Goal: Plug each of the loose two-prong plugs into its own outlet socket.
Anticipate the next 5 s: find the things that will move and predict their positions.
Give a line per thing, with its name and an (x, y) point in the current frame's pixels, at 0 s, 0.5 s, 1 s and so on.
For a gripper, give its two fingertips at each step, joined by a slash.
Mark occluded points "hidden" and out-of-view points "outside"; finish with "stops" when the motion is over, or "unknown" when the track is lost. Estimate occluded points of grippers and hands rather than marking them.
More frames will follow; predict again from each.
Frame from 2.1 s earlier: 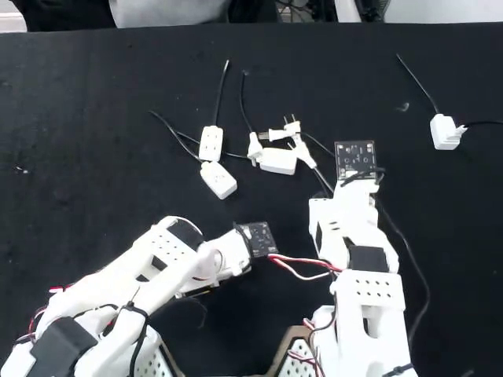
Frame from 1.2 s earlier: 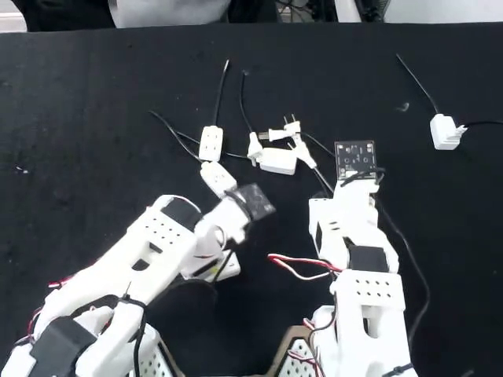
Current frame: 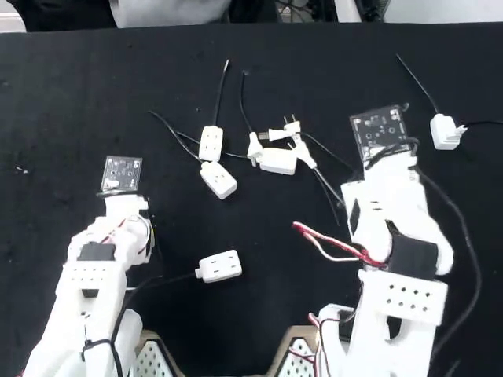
right gripper: (364, 210)/(375, 208) (296, 161)/(309, 157) (252, 147)/(275, 139) (244, 150)/(269, 141) (247, 154)/(265, 147) (268, 185)/(280, 179) (296, 232)/(307, 225) (311, 255)/(323, 247) (313, 247)/(324, 239) (310, 247)/(321, 238) (316, 247)/(325, 236)

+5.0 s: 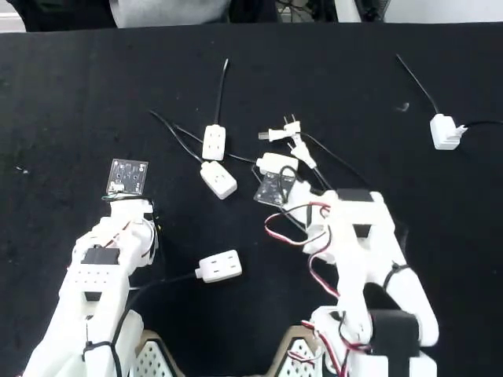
white two-prong plug with black cord: hidden hidden hidden hidden (289, 255) hidden hidden hidden (273, 240) (262, 247) hidden
right gripper: (316, 247)/(325, 236) (323, 244)/(331, 233) (303, 240)/(313, 231) (287, 239)/(299, 232) (282, 253)/(293, 247) (283, 250)/(295, 243) (282, 248)/(293, 240) (271, 245)/(282, 237) (266, 240)/(277, 232) (254, 246)/(266, 240) (239, 247)/(251, 244)

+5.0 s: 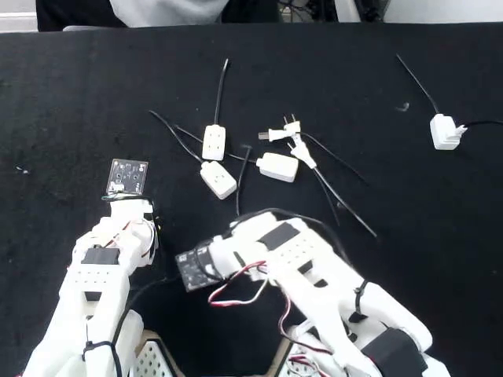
right gripper: (239, 247)/(251, 244) (240, 252)/(245, 246) (254, 257)/(248, 246) (268, 258)/(263, 246) (282, 259)/(277, 247) (284, 260)/(280, 248) (285, 262)/(282, 249) (287, 263)/(284, 251) (284, 261)/(281, 249) (283, 256)/(281, 243) (279, 259)/(278, 246)

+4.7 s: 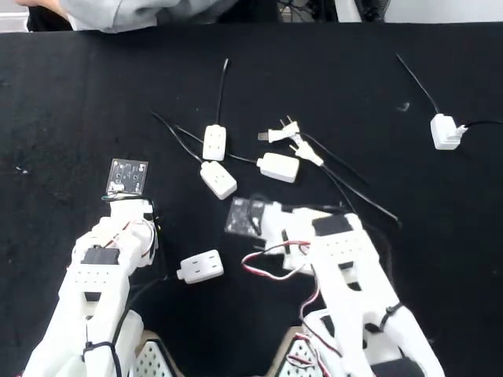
white two-prong plug with black cord: hidden (270, 257) (272, 249) (273, 244) hidden hidden hidden hidden hidden hidden hidden
left gripper: (137, 246)/(147, 247) (137, 246)/(147, 247) (137, 246)/(147, 247) (136, 240)/(147, 242) (135, 225)/(145, 227) (136, 207)/(146, 209) (147, 182)/(155, 184) (169, 187)/(177, 189) (179, 192)/(188, 196) (180, 197)/(191, 204) (180, 202)/(193, 210)
right gripper: (283, 252)/(282, 240) (276, 263)/(275, 251) (277, 255)/(278, 243) (273, 249)/(275, 237) (259, 244)/(264, 233) (245, 241)/(253, 231) (235, 243)/(242, 233) (229, 247)/(236, 237) (225, 248)/(232, 237) (224, 247)/(231, 236) (222, 246)/(229, 235)

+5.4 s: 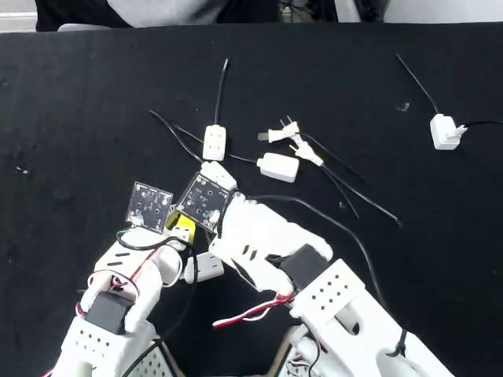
left gripper: (179, 204)/(189, 210) (154, 203)/(160, 204) (149, 202)/(155, 203) (146, 207)/(153, 208) (144, 211)/(152, 213) (145, 216)/(153, 218) (145, 221)/(153, 223) stops
right gripper: (221, 242)/(228, 231) (262, 251)/(267, 239) (286, 254)/(292, 242) (270, 249)/(275, 238) (260, 247)/(266, 235) (276, 253)/(282, 241) (292, 258)/(299, 247) (286, 256)/(294, 245) (281, 254)/(288, 243) (278, 253)/(285, 242) (279, 257)/(286, 246)

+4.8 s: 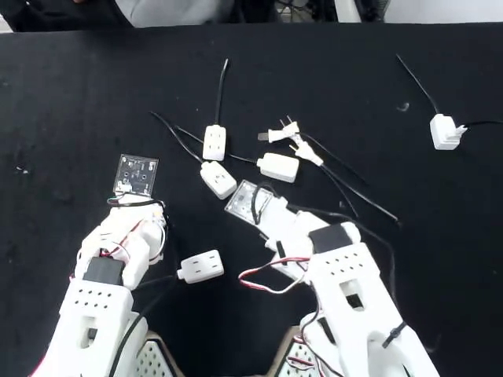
white two-prong plug with black cord: (277, 247) (277, 250) (276, 247) (274, 241) (271, 233) (268, 225) hidden hidden hidden hidden hidden
left gripper: (145, 221)/(153, 223) (145, 221)/(153, 223) (145, 221)/(153, 223) (145, 221)/(153, 223) (145, 221)/(153, 223) (145, 221)/(153, 223) (145, 214)/(153, 215) (146, 190)/(157, 193) (159, 187)/(183, 206) (155, 189)/(180, 206) (168, 193)/(190, 214)
right gripper: (278, 255)/(285, 244) (279, 258)/(286, 247) (278, 256)/(285, 245) (276, 250)/(283, 239) (273, 241)/(280, 230) (270, 233)/(277, 222) (236, 232)/(242, 221) (224, 230)/(231, 219) (214, 240)/(221, 229) (211, 243)/(218, 232) (211, 243)/(218, 232)

